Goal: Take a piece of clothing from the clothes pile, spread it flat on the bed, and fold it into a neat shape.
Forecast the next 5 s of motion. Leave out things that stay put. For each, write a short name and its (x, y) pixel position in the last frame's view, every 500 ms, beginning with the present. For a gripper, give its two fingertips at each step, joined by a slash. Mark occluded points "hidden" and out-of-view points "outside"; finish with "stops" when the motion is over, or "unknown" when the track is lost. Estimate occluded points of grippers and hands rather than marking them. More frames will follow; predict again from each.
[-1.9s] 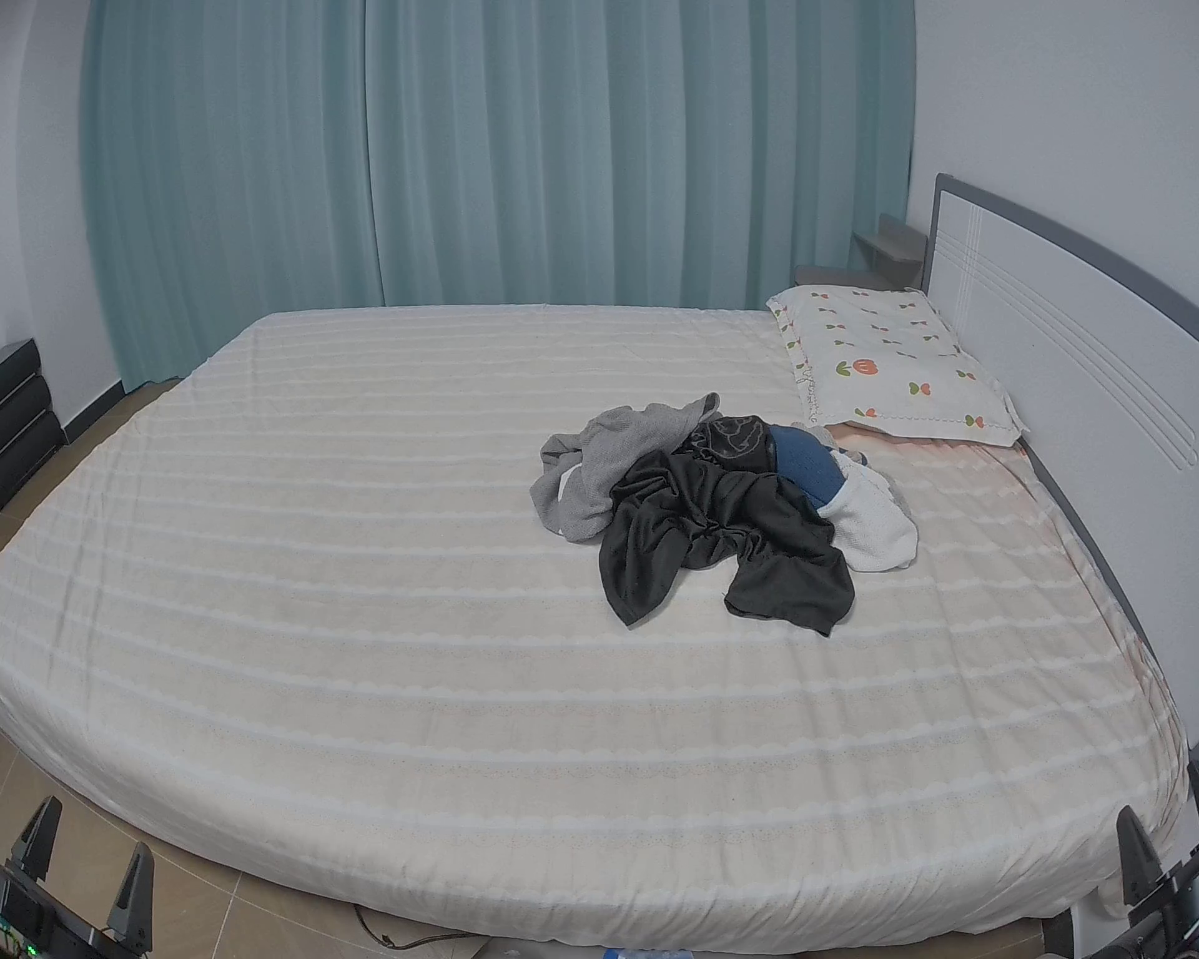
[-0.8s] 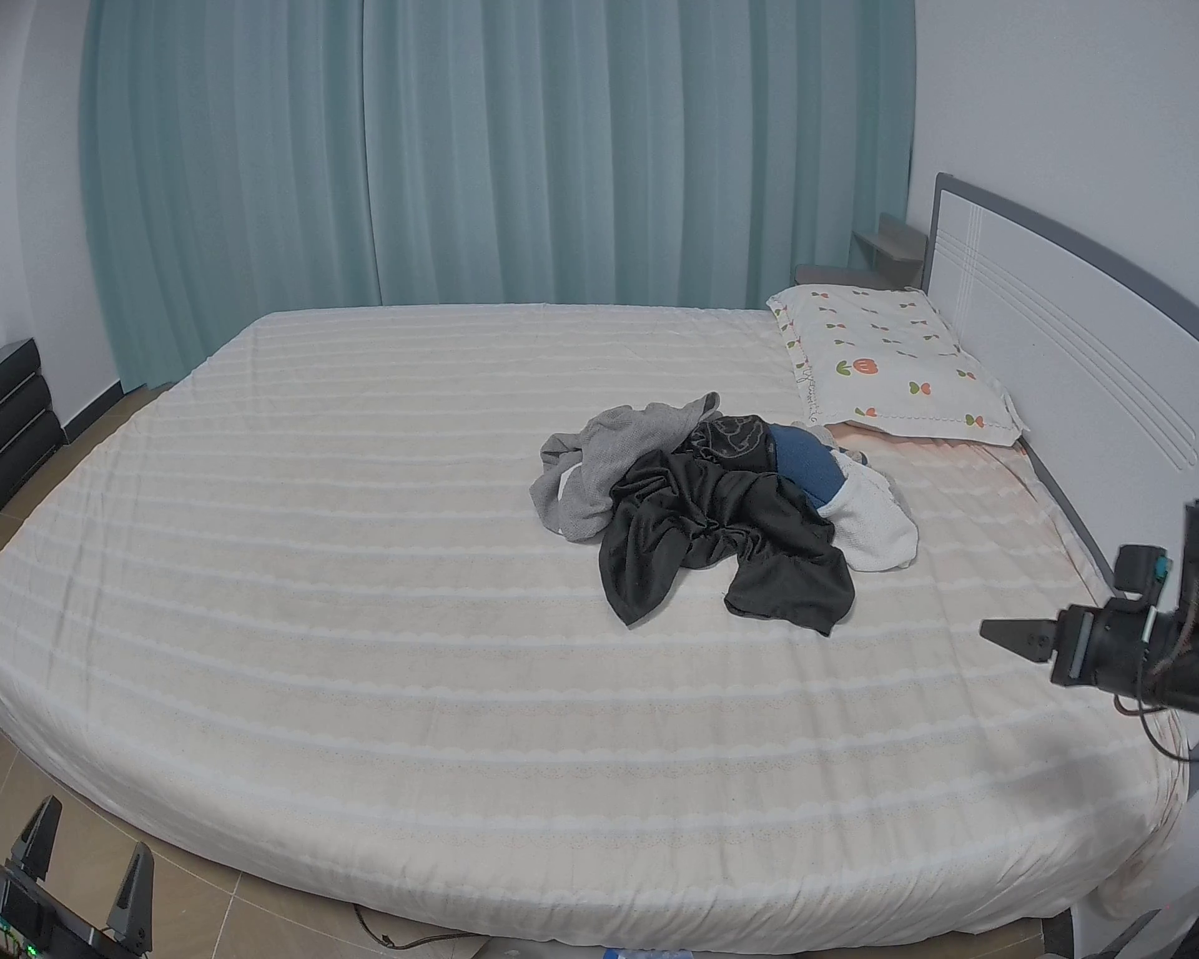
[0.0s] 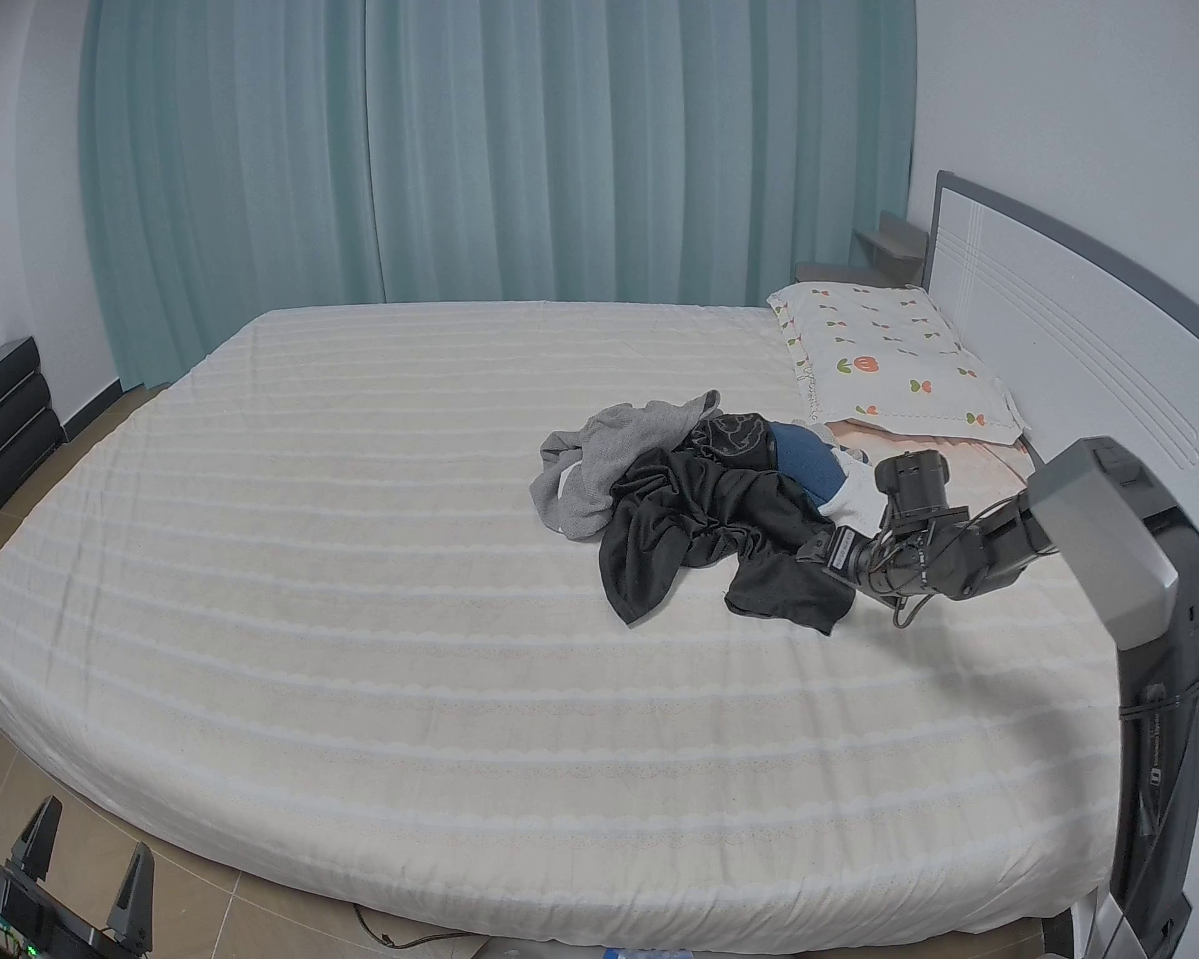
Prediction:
black T-shirt: (721, 536) (721, 536) (721, 536) (729, 545) (731, 562) (748, 572) (759, 584) (757, 587) (761, 581) (757, 581) (753, 571)
robot's left gripper: (59, 801)/(144, 846) (59, 801)/(144, 846) (59, 801)/(144, 846) (59, 801)/(144, 846) (59, 801)/(144, 846) (59, 801)/(145, 847) (67, 802)/(156, 857) (14, 727)/(90, 787) (129, 680)/(217, 736) (321, 672)/(416, 706) (546, 659)/(643, 672)
robot's right gripper: (805, 548)/(867, 582) (786, 565)/(838, 598) (811, 589)/(815, 593) (819, 601)/(823, 605) (822, 504)/(824, 510) (856, 461)/(858, 467) (870, 497)/(871, 503) (864, 504)/(865, 510) (873, 489)/(874, 495) (867, 487)/(868, 492) (840, 462)/(842, 468)

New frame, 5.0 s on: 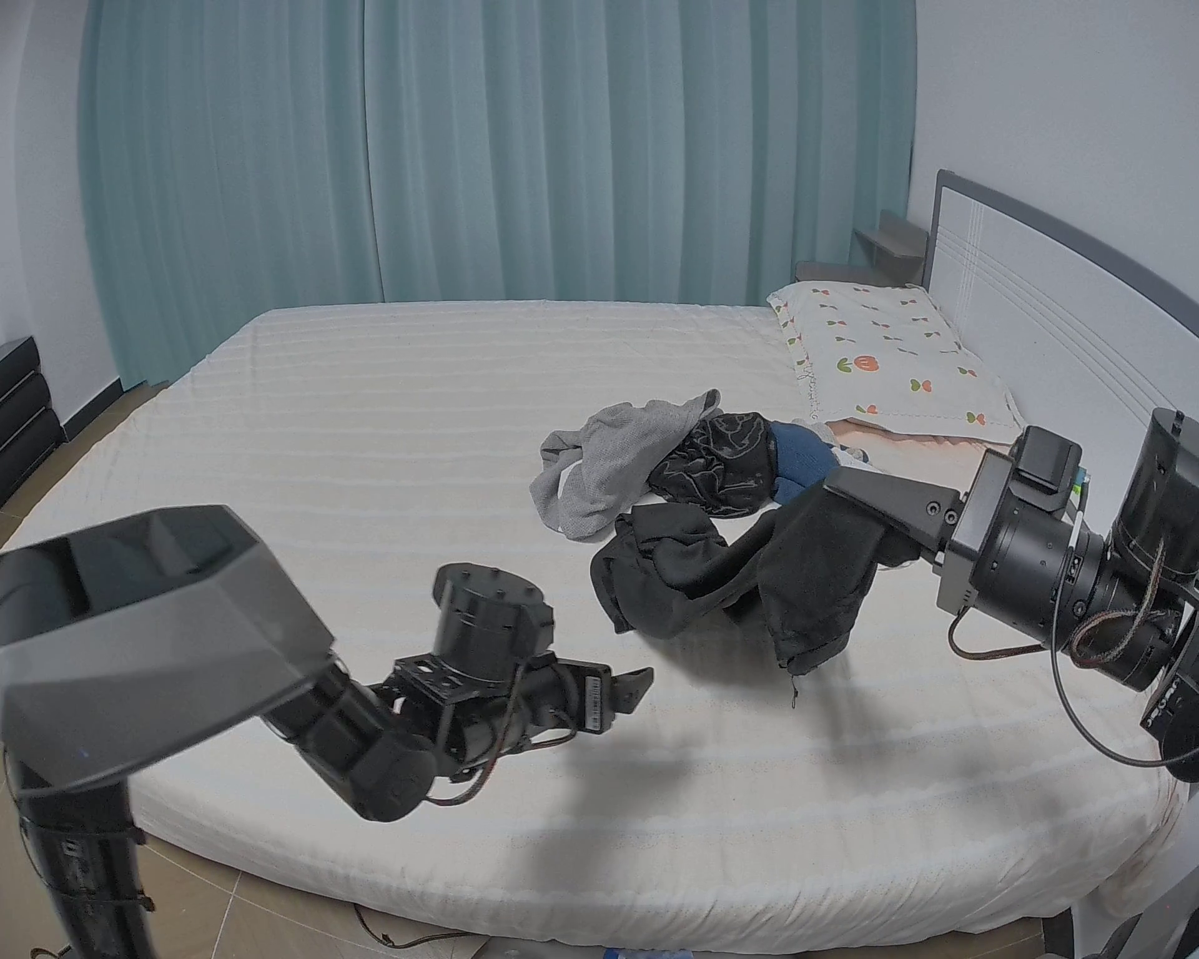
black T-shirt: (753, 571) (753, 564) (776, 551) (781, 569) (751, 590) (721, 611) (701, 642) (689, 656) (685, 649) (694, 651) (703, 658)
robot's left gripper: (546, 659)/(643, 672) (607, 630)/(697, 629) (572, 586)/(653, 575) (574, 604)/(579, 603) (521, 567)/(527, 564) (467, 553)/(473, 549) (474, 669)/(480, 666) (475, 681)/(481, 677) (482, 673)/(487, 670) (477, 662)/(482, 659) (474, 653)/(480, 649)
robot's right gripper: (840, 462)/(842, 468) (826, 440)/(827, 446) (869, 393)/(870, 400) (873, 425)/(875, 431) (879, 412)/(881, 418) (878, 454)/(880, 459) (853, 565)/(855, 569) (845, 576)/(848, 580) (839, 586)/(842, 589) (844, 568)/(847, 571) (848, 560)/(851, 564)

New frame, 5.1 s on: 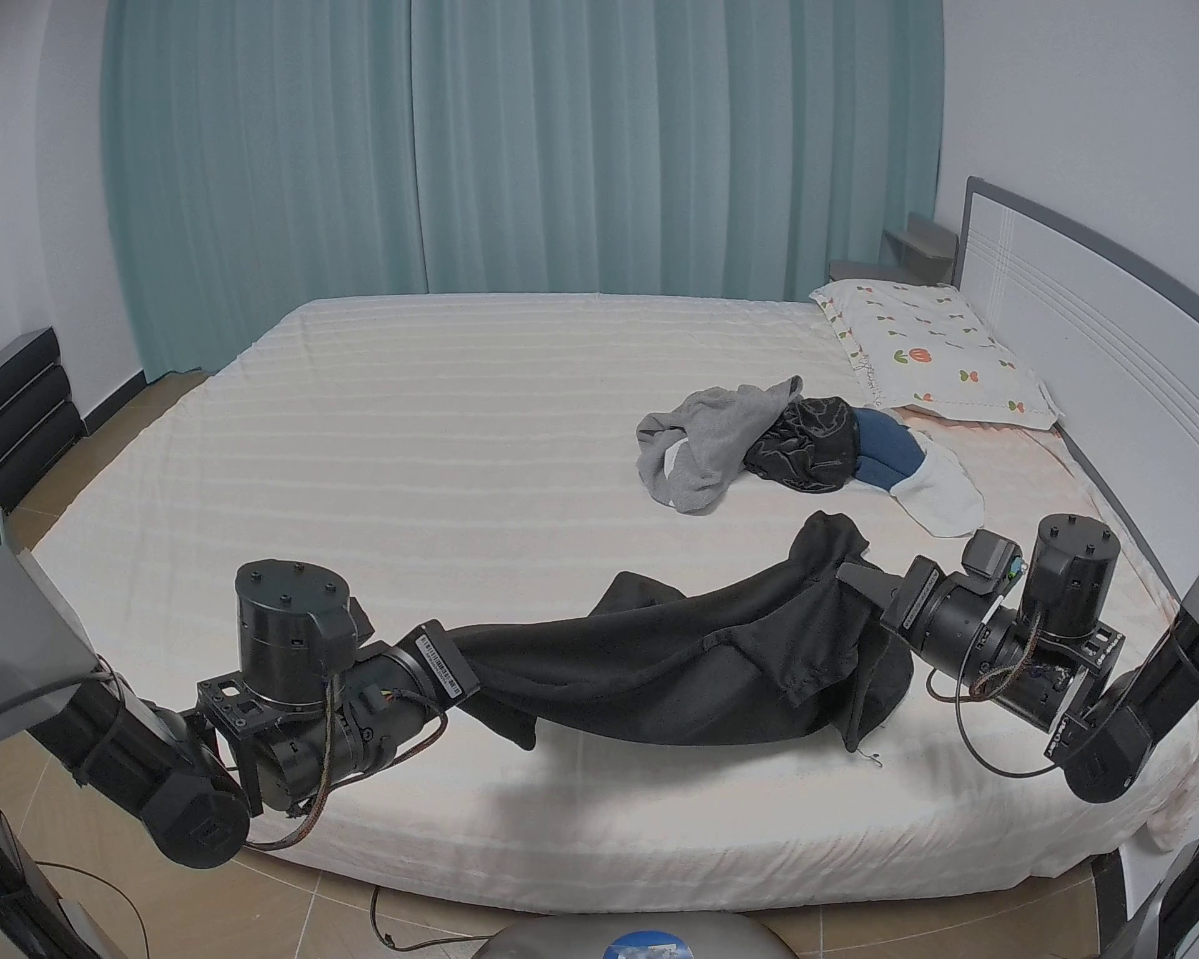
black T-shirt: (704, 659) (712, 664) (718, 671) (722, 677) (726, 681) (723, 679) (705, 644) (692, 565) (688, 513) (686, 550) (674, 614)
robot's left gripper: (474, 653)/(479, 649) (475, 654)/(480, 650) (475, 654)/(480, 650) (472, 650)/(478, 647) (476, 654)/(482, 651) (488, 660)/(494, 656) (484, 637)/(490, 633) (445, 504)/(451, 499) (431, 386)/(436, 381) (475, 403)/(480, 398) (474, 440)/(478, 436)
robot's right gripper: (848, 560)/(852, 563) (846, 554)/(849, 557) (842, 552)/(846, 555) (843, 549)/(847, 552) (844, 554)/(847, 558) (837, 565)/(840, 568) (878, 510)/(881, 514) (989, 303)/(991, 310) (947, 249)/(950, 255) (891, 277)/(895, 282) (847, 347)/(851, 351)

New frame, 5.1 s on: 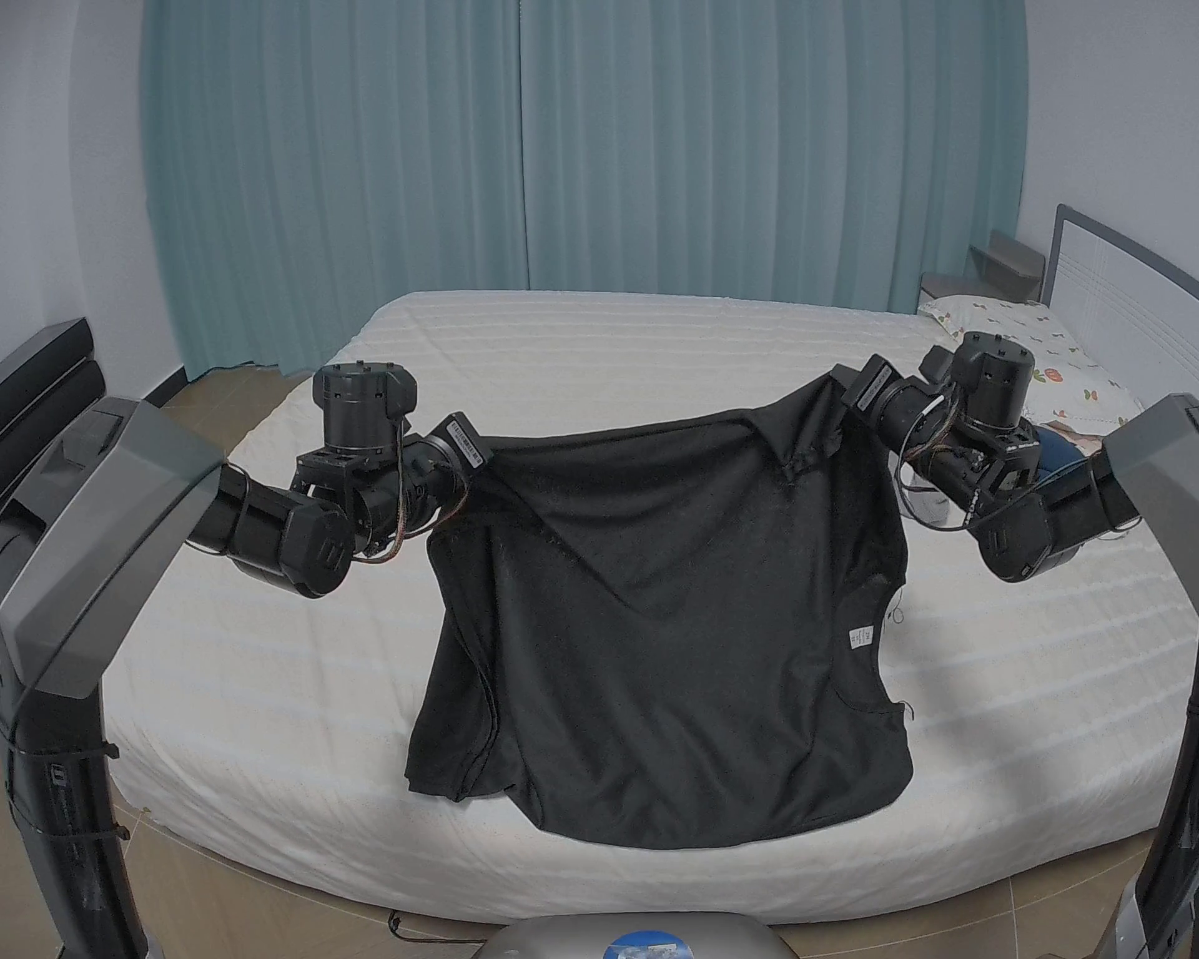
black T-shirt: (671, 627) (665, 674) (665, 710) (663, 712) (667, 723) (673, 732) (674, 734) (675, 732) (677, 720) stops
robot's left gripper: (474, 455)/(479, 451) (476, 526)/(497, 510) (432, 618)/(497, 579) (411, 641)/(470, 587) (380, 693)/(455, 660) (365, 740)/(444, 728) (365, 719)/(443, 684) (370, 670)/(432, 610) (370, 674)/(426, 609) (389, 675)/(441, 610) (387, 687)/(441, 623)
robot's right gripper: (841, 364)/(845, 368) (815, 457)/(821, 461) (811, 517)/(861, 556) (856, 489)/(892, 543) (826, 516)/(866, 569) (749, 550)/(799, 597) (720, 558)/(775, 602) (739, 569)/(757, 583) (789, 479)/(792, 482) (804, 492)/(817, 504) (805, 533)/(853, 576)

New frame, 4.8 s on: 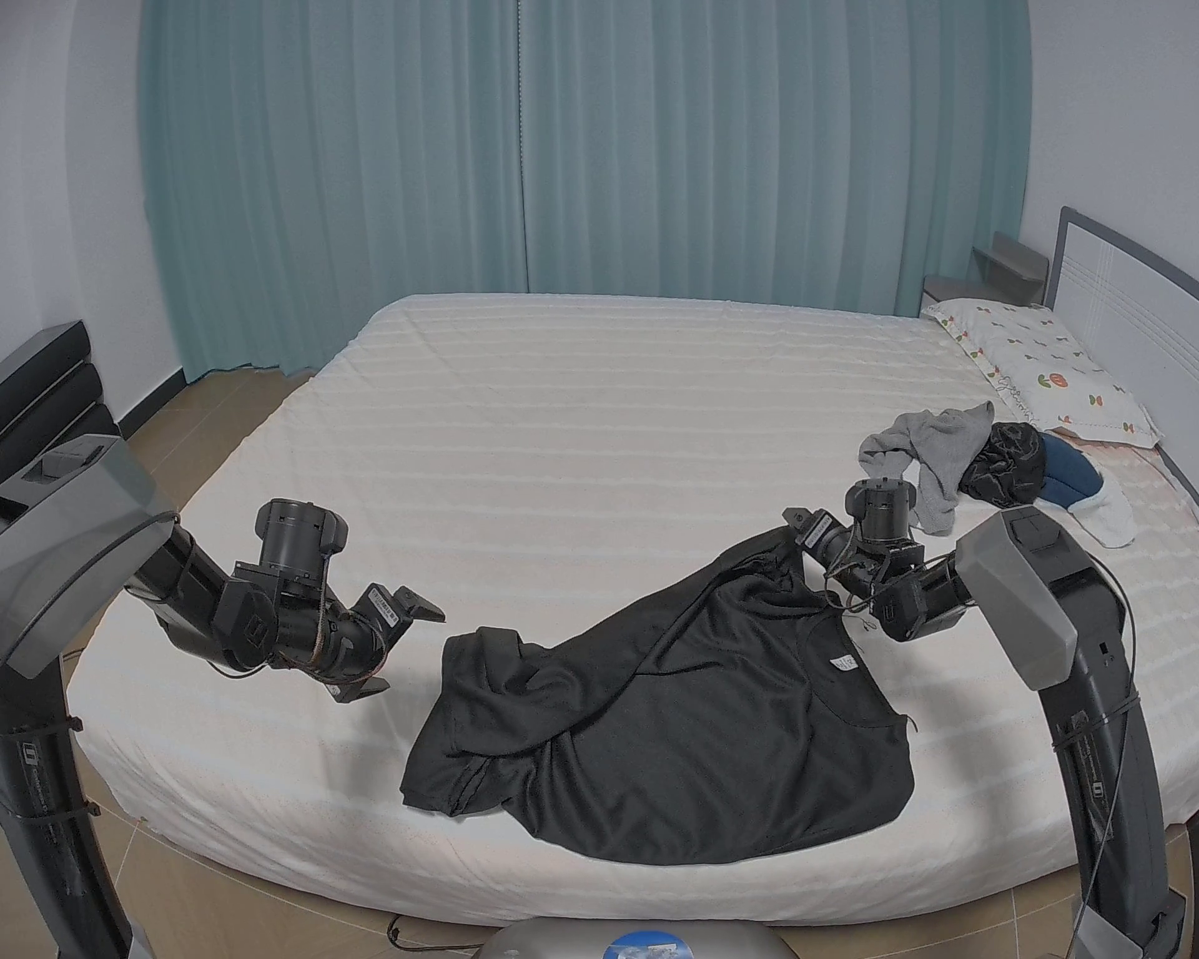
black T-shirt: (682, 717) (682, 734) (682, 744) (682, 744) (682, 744) (669, 733) (642, 713) (629, 712) (628, 714) (619, 689) (616, 690)
robot's left gripper: (388, 684)/(441, 619) (387, 693)/(442, 629) (418, 734)/(485, 680) (437, 750)/(506, 701) (461, 743)/(466, 741) (460, 619)/(463, 615) (424, 499)/(426, 495) (418, 529)/(419, 525) (417, 540)/(419, 536) (385, 522)/(387, 518) (386, 544)/(394, 529)
robot's right gripper: (792, 506)/(839, 548) (826, 571)/(873, 620) (834, 594)/(878, 647) (834, 593)/(877, 647) (836, 593)/(879, 646) (838, 579)/(879, 633) (824, 564)/(864, 615) (798, 558)/(845, 594) (800, 560)/(803, 562) (851, 512)/(853, 514) (831, 528)/(850, 541)

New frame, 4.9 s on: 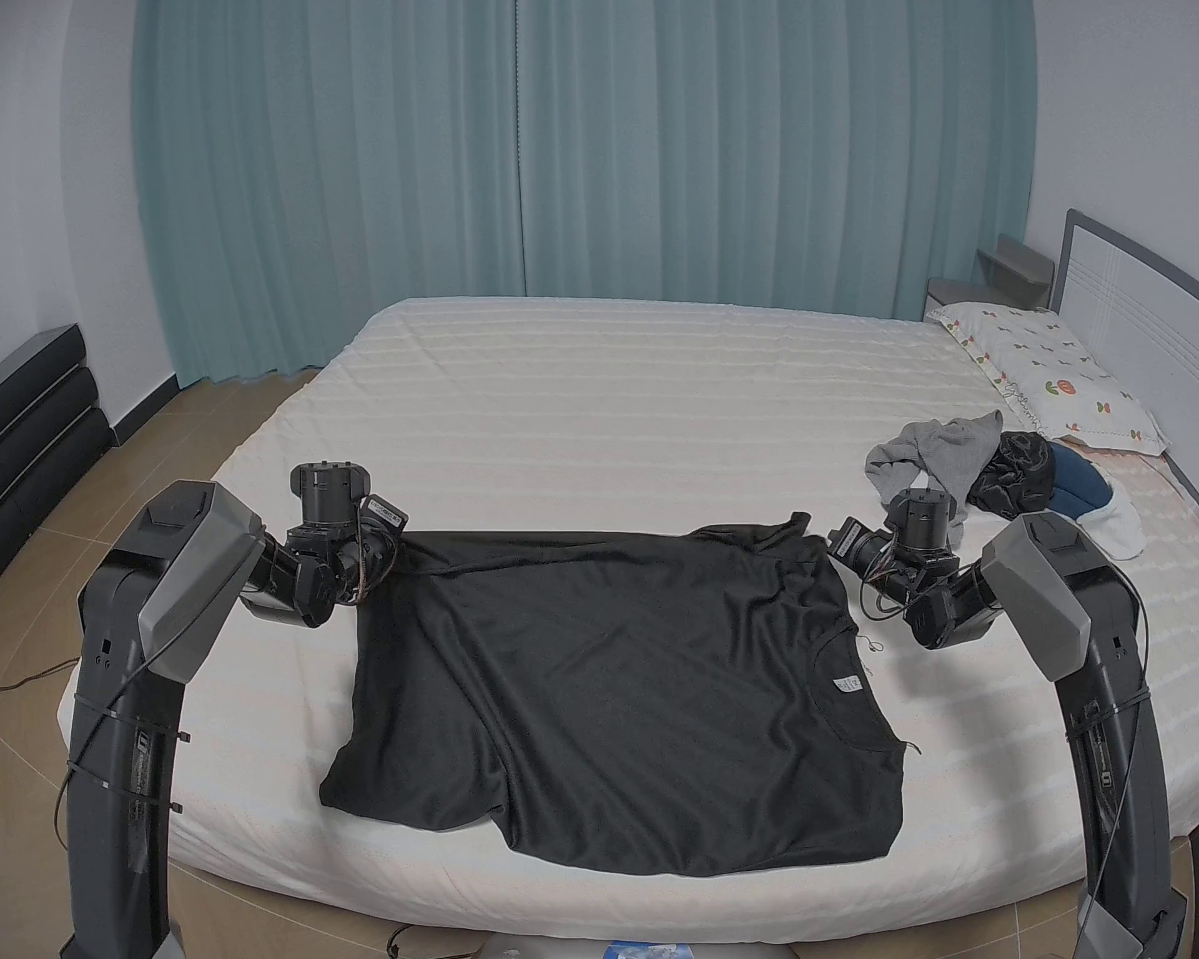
black T-shirt: (616, 693) (616, 680) (616, 667) (616, 654) (614, 640) (614, 639) (614, 639) (612, 635) (609, 626) (607, 616) (605, 614)
robot's left gripper: (389, 535)/(392, 530) (366, 585)/(400, 521) (345, 633)/(384, 564) (335, 715)/(382, 653) (339, 735)/(394, 680) (370, 714)/(376, 708) (358, 716)/(361, 713) (347, 705)/(350, 702) stops
robot's right gripper: (839, 527)/(845, 531) (832, 525)/(877, 563) (848, 572)/(891, 613) (867, 628)/(902, 676) (863, 655)/(898, 702) (853, 670)/(890, 716) (839, 686)/(881, 725) (862, 664)/(864, 666) (852, 590)/(854, 592) (834, 550)/(837, 553) (819, 542)/(860, 583)

